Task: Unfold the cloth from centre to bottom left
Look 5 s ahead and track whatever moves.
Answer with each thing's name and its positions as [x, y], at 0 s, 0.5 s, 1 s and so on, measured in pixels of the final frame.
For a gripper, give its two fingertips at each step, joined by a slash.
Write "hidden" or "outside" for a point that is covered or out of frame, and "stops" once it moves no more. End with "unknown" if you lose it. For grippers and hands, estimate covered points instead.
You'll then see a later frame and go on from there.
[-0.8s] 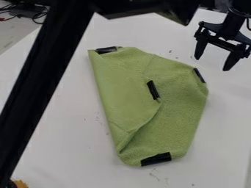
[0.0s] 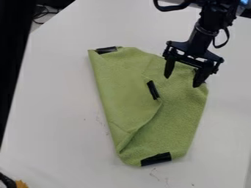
black robot gripper: [167, 78]/[195, 87] [150, 85]/[179, 91] [139, 91]/[167, 94] [142, 89]/[169, 92] [144, 86]/[171, 89] [146, 85]/[171, 88] [149, 91]/[165, 92] [152, 93]/[161, 94] [151, 86]/[155, 86] [135, 73]/[139, 73] [101, 89]/[105, 89]

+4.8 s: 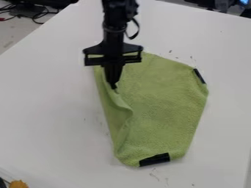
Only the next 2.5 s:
green cloth with black tape: [148, 101] [141, 104] [134, 108] [125, 111] [118, 113] [116, 115]
black robot gripper: [111, 84]/[115, 84] [86, 98]/[90, 98] [61, 113]/[65, 112] [44, 127]/[50, 126] [33, 133]/[45, 130] [5, 138]/[40, 131]

